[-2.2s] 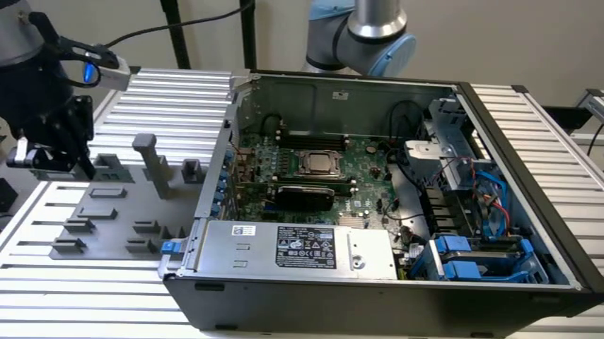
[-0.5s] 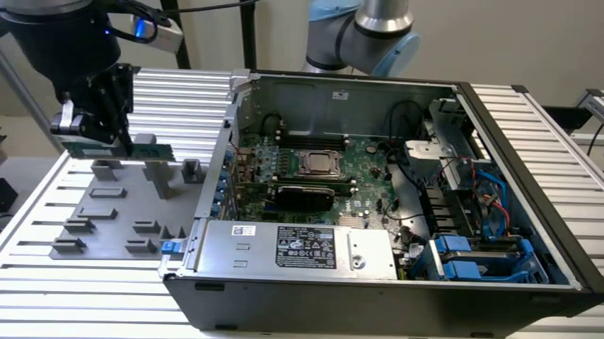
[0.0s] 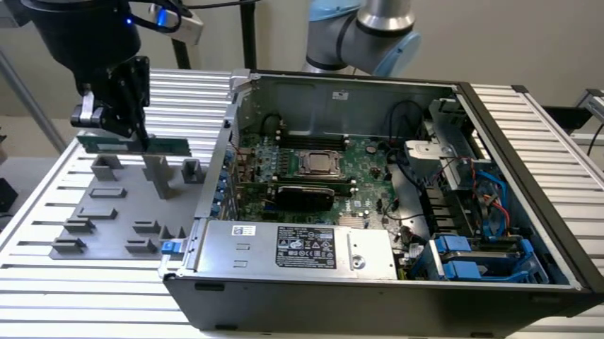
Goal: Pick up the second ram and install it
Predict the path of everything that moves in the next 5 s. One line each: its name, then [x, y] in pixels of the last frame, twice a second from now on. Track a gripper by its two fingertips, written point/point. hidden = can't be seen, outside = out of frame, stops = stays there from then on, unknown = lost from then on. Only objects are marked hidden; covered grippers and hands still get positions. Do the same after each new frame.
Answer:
green RAM stick: [134, 146] [150, 141] [168, 138] [187, 136] [207, 136] [226, 136] [243, 134] [258, 132] [273, 130] [287, 127] [296, 125]
gripper: [142, 147]/[141, 149] [159, 142]/[158, 144] [176, 138]/[175, 140] [195, 137]/[195, 139] [214, 137]/[214, 139] [233, 137]/[233, 139] [252, 136]/[252, 138] [268, 135]/[268, 137] [281, 133]/[281, 135] [292, 129]/[292, 131] [300, 126]/[300, 128]

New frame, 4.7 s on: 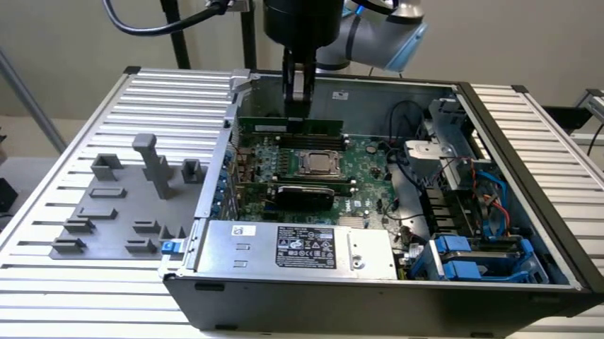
green RAM stick: [291, 126] [299, 123] [306, 121] [313, 119] [319, 119] [322, 121] [324, 124] [324, 126] [324, 129] [324, 132] [324, 134]
gripper: [296, 128]/[296, 130] [303, 125]/[303, 127] [310, 123]/[311, 124] [317, 120]/[317, 122] [322, 119]/[322, 121] [326, 122]/[326, 123] [327, 125]/[327, 127] [327, 128]/[327, 130] [327, 131]/[327, 133] [327, 134]/[327, 136] [328, 136]/[328, 137]

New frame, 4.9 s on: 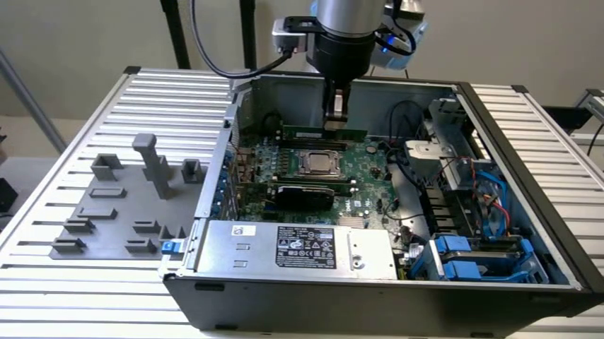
green RAM stick: [324, 134] [324, 134] [324, 134] [324, 135] [323, 137] [320, 142] [318, 146] [317, 149] [317, 153] [316, 157] [316, 160]
gripper: [328, 136]/[328, 137] [328, 136]/[328, 137] [328, 136]/[328, 137] [328, 136]/[328, 137] [326, 139]/[326, 141] [323, 143]/[323, 145] [320, 147]/[320, 148] [319, 151]/[319, 152] [319, 155]/[319, 156] [318, 158]/[318, 160] [318, 162]/[318, 164]

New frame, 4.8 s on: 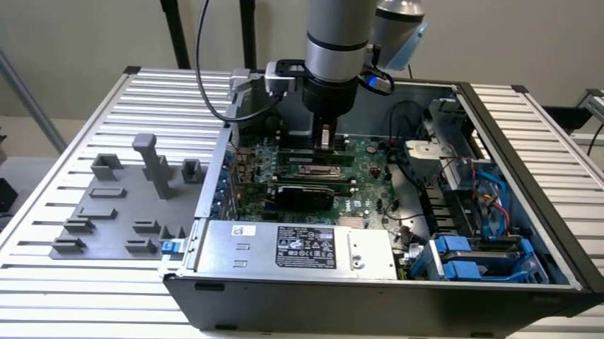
green RAM stick: [316, 159] [316, 162] [316, 166] [315, 169] [315, 172] stops
gripper: [318, 161]/[318, 162] [318, 164]/[318, 166] [318, 168]/[318, 169] [318, 171]/[318, 173] stops

